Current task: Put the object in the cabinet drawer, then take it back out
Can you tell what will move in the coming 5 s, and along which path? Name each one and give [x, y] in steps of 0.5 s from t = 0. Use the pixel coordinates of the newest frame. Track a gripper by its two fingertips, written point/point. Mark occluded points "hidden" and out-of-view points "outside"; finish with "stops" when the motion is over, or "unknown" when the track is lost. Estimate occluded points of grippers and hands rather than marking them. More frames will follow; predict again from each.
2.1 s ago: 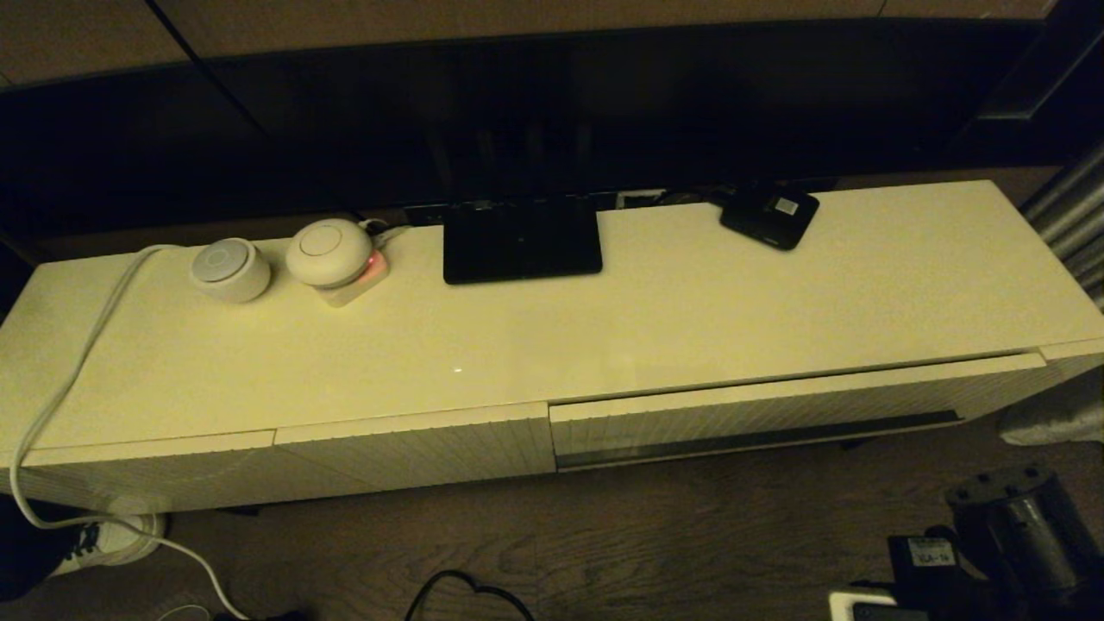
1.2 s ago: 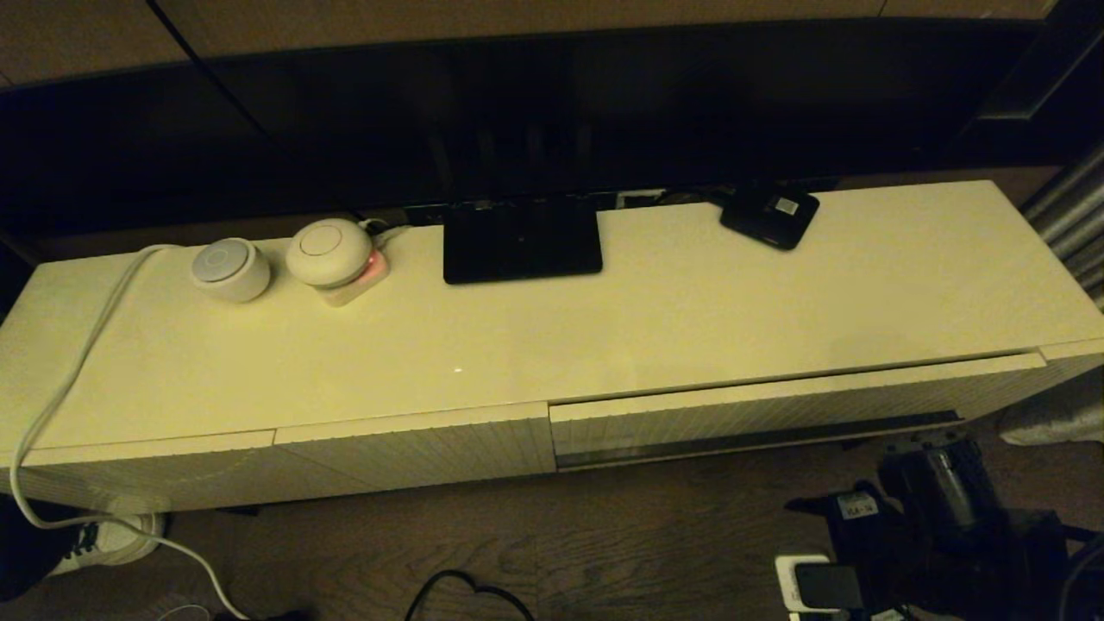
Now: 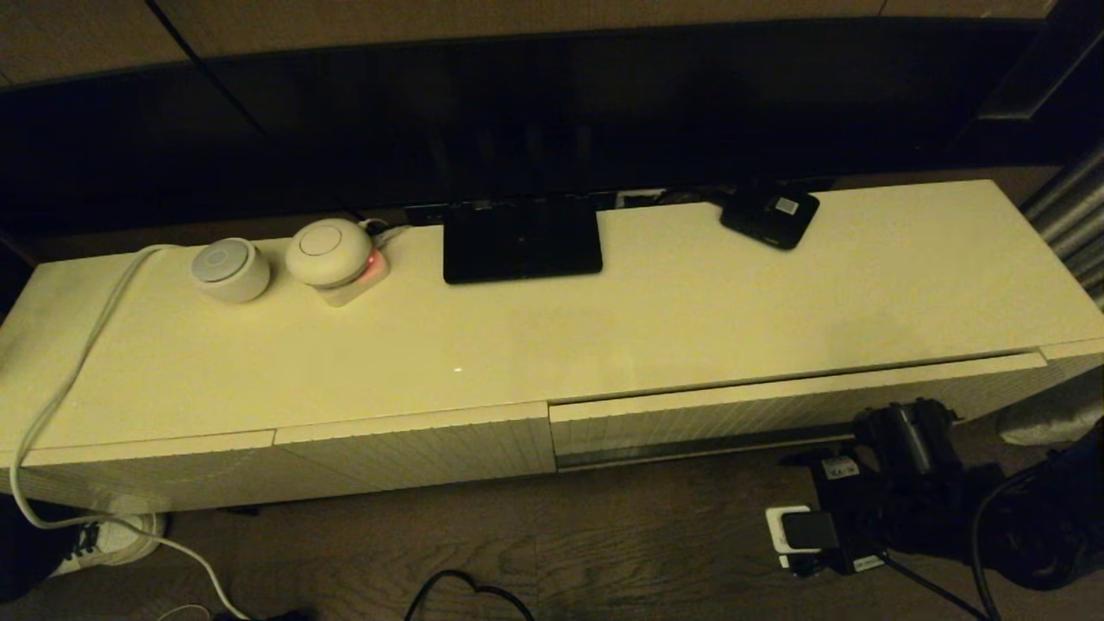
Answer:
white drawer: [773, 378] [773, 378] [773, 378] [773, 378] [773, 378] [776, 386] [781, 398] [791, 421] [795, 432] stops
black folding umbrella: hidden hidden hidden hidden hidden hidden [792, 374] [798, 394] [803, 407] stops
robot's right gripper: [801, 543]/[781, 461] [794, 530]/[776, 449] [789, 518]/[773, 440] [783, 514]/[770, 437] [777, 502]/[765, 428] [779, 518]/[766, 442] [795, 554]/[776, 473] [816, 601]/[791, 511] outside/[808, 526] [860, 597]/[843, 520] [966, 604]/[966, 601]

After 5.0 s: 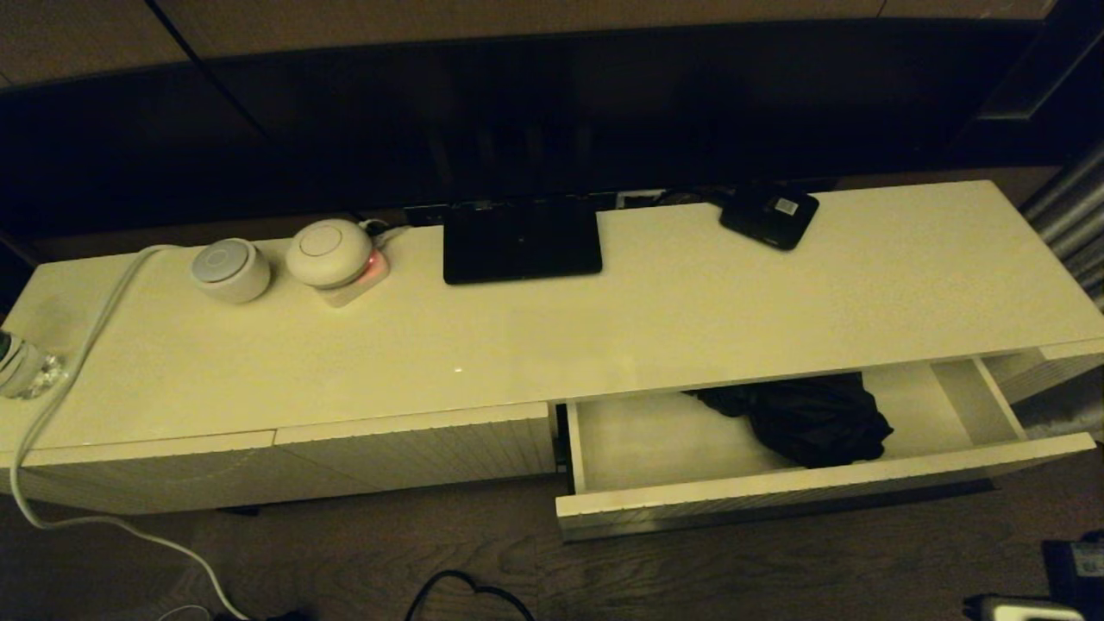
white drawer: [795, 433] [795, 433] [795, 433] [795, 433] [795, 433] [795, 433] [798, 441] [803, 453] [813, 484] [818, 501] [819, 505]
black folding umbrella: [804, 407] [804, 407] [804, 407] [804, 407] [804, 407] [804, 407] [805, 415] [810, 430] [821, 461] [827, 477] [828, 481]
robot's right gripper: [966, 604]/[966, 601] [1037, 584]/[1038, 582] [940, 523]/[942, 523] [859, 460]/[861, 460] [821, 444]/[823, 444] [807, 430]/[809, 430] [816, 471]/[818, 471] [824, 510]/[826, 510] [843, 570]/[845, 570] [862, 612]/[864, 612] [859, 586]/[861, 585]

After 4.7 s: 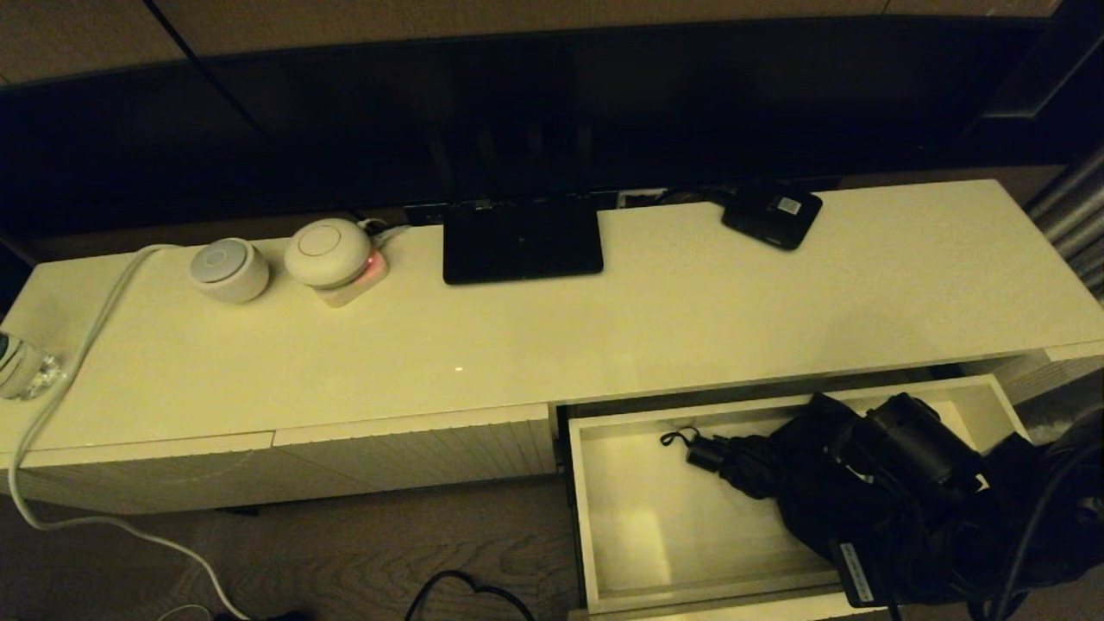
robot's right gripper: [865, 617]/[867, 617] [861, 555]/[863, 554] [911, 517]/[912, 515] [913, 512]/[912, 509] [875, 499]/[874, 496] [854, 501]/[840, 466] [862, 519]/[833, 448] [850, 514]/[819, 434] [843, 520]/[812, 438] [836, 522]/[805, 441] [830, 507]/[812, 462]

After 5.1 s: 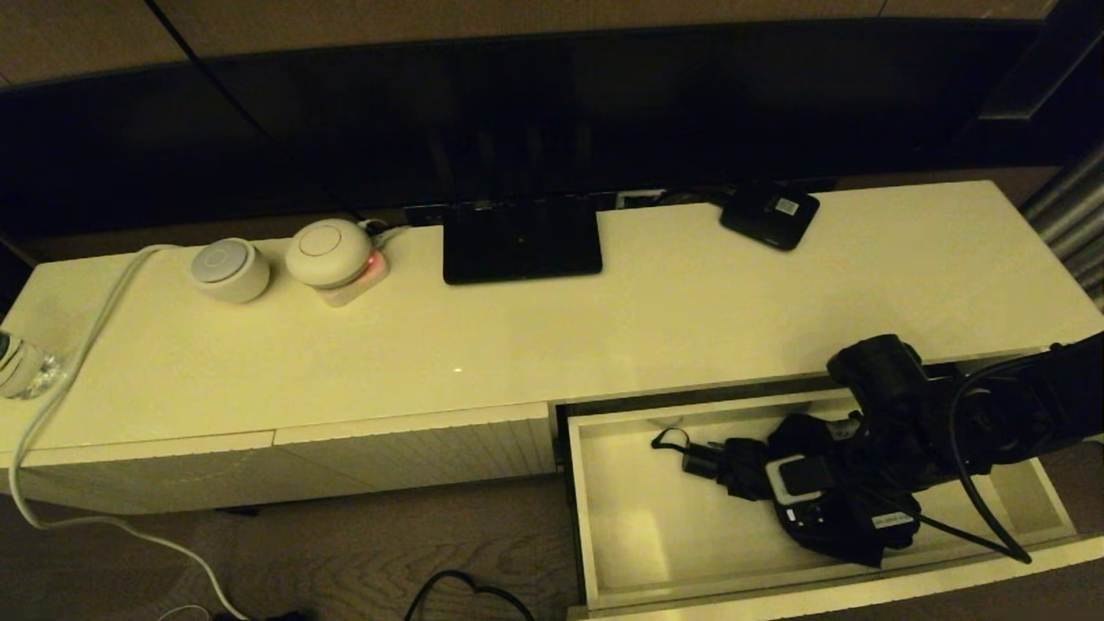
black folding umbrella: [821, 483] [823, 473] [844, 462] [881, 425] [879, 358] [854, 315] [843, 306] [832, 298] stops
robot's right gripper: [829, 504]/[814, 466] [832, 473]/[829, 466] [856, 456]/[854, 450] [913, 429]/[911, 423] [923, 350]/[923, 343] [862, 294]/[862, 289] [847, 310]/[849, 281] [856, 316]/[863, 244] [929, 356]/[933, 300] [955, 534]/[954, 532] outside

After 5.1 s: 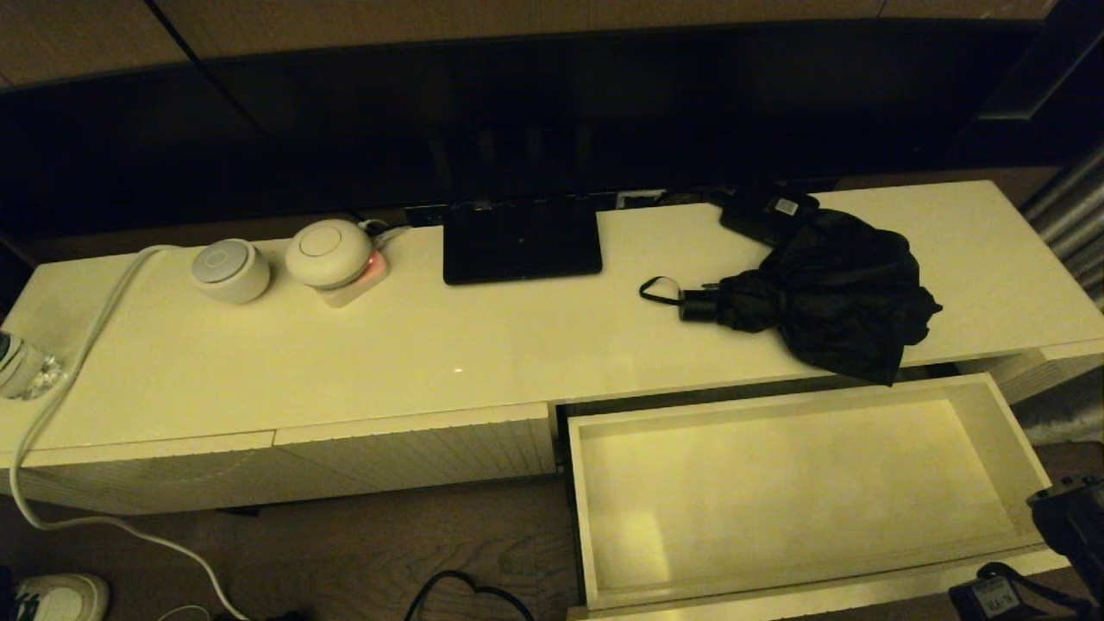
white drawer: [819, 505] [819, 503] [818, 501] [806, 468] [793, 432] [781, 397] [772, 377] stops
robot's right gripper: outside outside [842, 619]/[841, 616] [837, 552]/[836, 550] [816, 495]/[815, 493] [800, 435]/[800, 433] [791, 405]/[791, 403] [824, 409]/[824, 407] [994, 425]/[994, 423] outside outside

